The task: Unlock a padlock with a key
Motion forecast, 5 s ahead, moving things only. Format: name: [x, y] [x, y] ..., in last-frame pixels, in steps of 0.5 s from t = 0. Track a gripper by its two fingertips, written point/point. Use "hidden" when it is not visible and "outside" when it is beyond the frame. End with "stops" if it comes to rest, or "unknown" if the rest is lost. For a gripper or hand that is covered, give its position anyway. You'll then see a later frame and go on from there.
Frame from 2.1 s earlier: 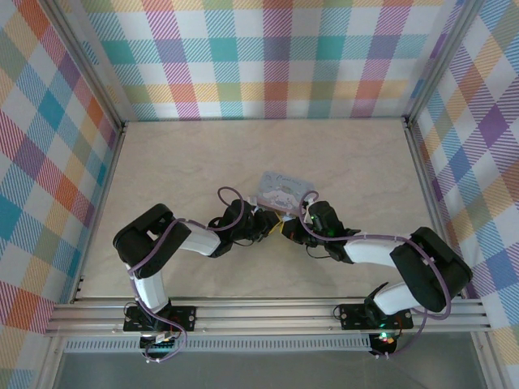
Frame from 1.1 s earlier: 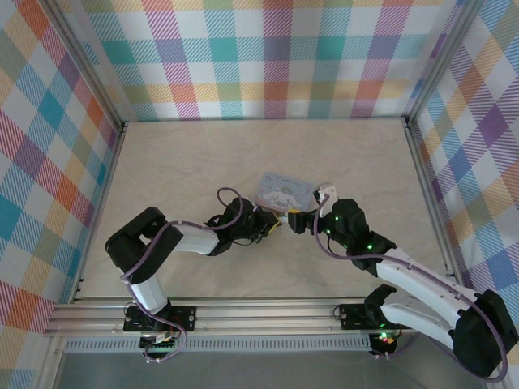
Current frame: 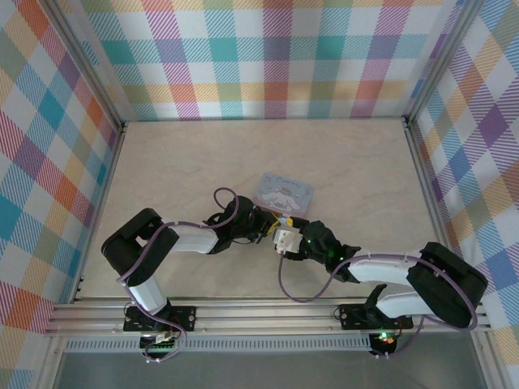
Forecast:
small blue padlock: [278, 222] [278, 222] [277, 221] [276, 220] [275, 219] [277, 219] [282, 220] [288, 224] [289, 227] stops
robot's left gripper: [278, 219]/[279, 217] [278, 219]/[279, 217] [278, 219]/[279, 217] [278, 218]/[278, 216] [278, 216]/[279, 215] [274, 222]/[279, 214] [255, 216]/[266, 203] [238, 205]/[255, 193] [248, 197]/[267, 189] [255, 197]/[273, 190] [256, 201]/[271, 195]
robot's right gripper: [280, 239]/[286, 220] [277, 230]/[280, 221] [278, 226]/[279, 223] [279, 222]/[280, 222] [279, 221]/[280, 221] [280, 223]/[280, 223] [284, 226]/[285, 226] [289, 229]/[290, 229] [291, 235]/[298, 236] [297, 219]/[310, 220] [294, 213]/[307, 214]

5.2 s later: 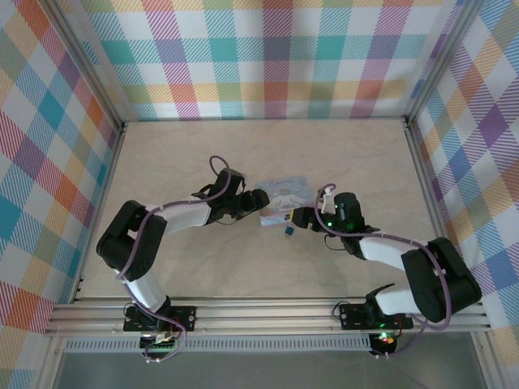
robot's left gripper: [254, 205]/[269, 199] [247, 210]/[264, 204] [264, 188]/[281, 184] [272, 196]/[288, 193] stops
robot's right gripper: [292, 210]/[305, 211] [291, 210]/[304, 209] [291, 220]/[303, 219] [284, 219]/[293, 218] [281, 219]/[288, 217] [281, 219]/[287, 217] [282, 220]/[287, 219] [286, 221]/[288, 220] [290, 220]/[290, 220] [292, 218]/[293, 218] [295, 214]/[295, 214]

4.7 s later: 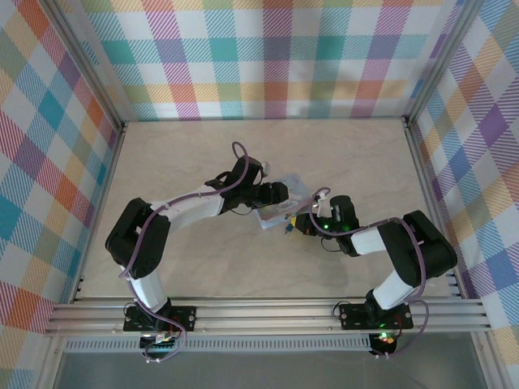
small blue padlock: [290, 226] [293, 221] [300, 220] [302, 235] [296, 256] [294, 262] stops
small silver key: [287, 233] [290, 227] [296, 227] [298, 243] [295, 265] [296, 270] stops
robot's left gripper: [273, 195]/[288, 193] [272, 197]/[288, 194] [269, 196]/[286, 193] [258, 192]/[278, 188] [239, 188]/[262, 185] [214, 191]/[240, 186] [176, 184]/[206, 177] [151, 197]/[181, 192] [158, 193]/[187, 190] [165, 190]/[194, 190] [163, 188]/[190, 187]
robot's right gripper: [293, 217]/[293, 217] [296, 213]/[296, 213] [304, 208]/[304, 208] [307, 222]/[307, 222] [297, 254]/[298, 254] [290, 252]/[295, 252] [307, 210]/[324, 210] [350, 206]/[378, 210] [350, 189]/[377, 192] [347, 185]/[373, 186] [344, 183]/[370, 183]

